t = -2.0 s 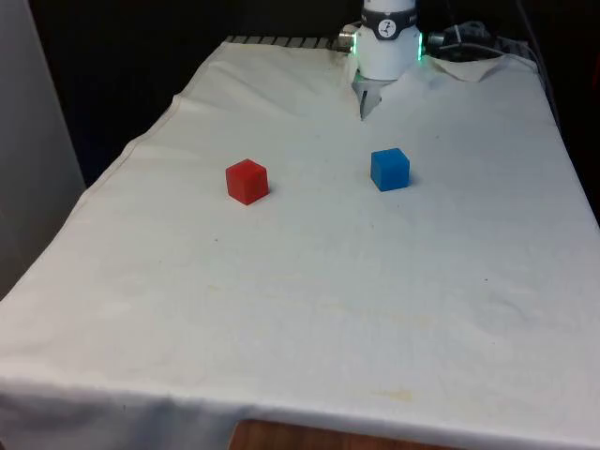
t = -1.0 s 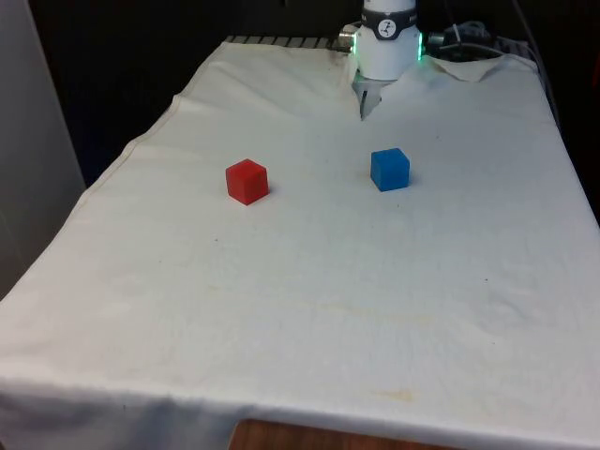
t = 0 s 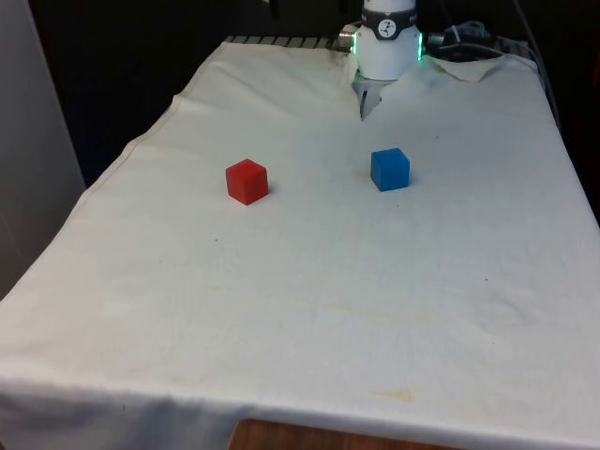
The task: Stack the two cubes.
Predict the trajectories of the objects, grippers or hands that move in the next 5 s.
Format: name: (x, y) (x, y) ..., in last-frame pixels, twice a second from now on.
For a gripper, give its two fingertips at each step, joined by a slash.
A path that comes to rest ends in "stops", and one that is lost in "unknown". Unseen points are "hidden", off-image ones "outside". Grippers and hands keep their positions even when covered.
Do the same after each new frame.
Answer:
black two-finger gripper: (276, 18)/(343, 13) (274, 18)/(338, 16) (264, 21)/(328, 25) (256, 28)/(318, 37) (254, 44)/(314, 56) (257, 68)/(313, 81) (252, 96)/(303, 111) (240, 122)/(288, 139) (233, 129)/(278, 147) (227, 135)/(271, 155) (222, 147)/(267, 165)

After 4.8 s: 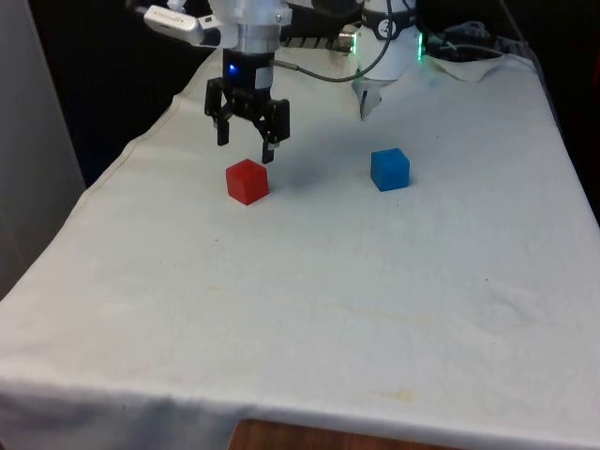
red cube: (247, 182) (247, 182) (247, 182) (247, 182) (245, 182) (243, 169) (241, 150) (241, 126) (257, 117) (277, 108) (296, 98)
black two-finger gripper: (222, 143)/(267, 161) (222, 153)/(267, 170) (222, 165)/(266, 182) (221, 172)/(264, 188) (226, 179)/(257, 192) (224, 169)/(253, 180) (221, 150)/(251, 160) (221, 128)/(252, 137) (237, 118)/(269, 128) (256, 110)/(289, 119) (275, 100)/(309, 109)

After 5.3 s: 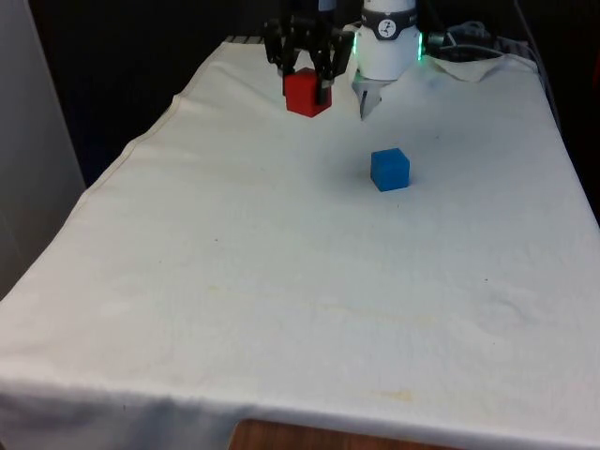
red cube: (307, 93) (325, 97) (345, 104) (354, 107) (371, 111) (383, 121) (392, 131) (391, 137) (390, 143) stops
black two-finger gripper: (286, 94)/(322, 103) (304, 98)/(340, 108) (324, 105)/(360, 115) (332, 108)/(368, 118) (351, 112)/(386, 122) (364, 122)/(398, 131) (372, 132)/(406, 140) (372, 137)/(406, 146) (369, 142)/(405, 151) (362, 134)/(409, 145) (355, 126)/(410, 138)

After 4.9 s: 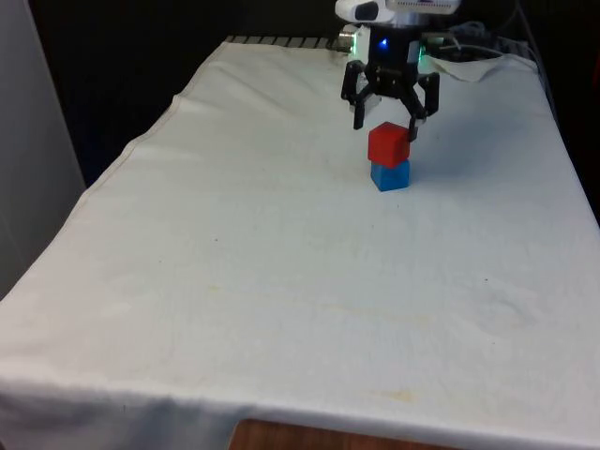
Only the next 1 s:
black two-finger gripper: (357, 127)/(412, 140) (346, 118)/(402, 132) (340, 113)/(398, 128)

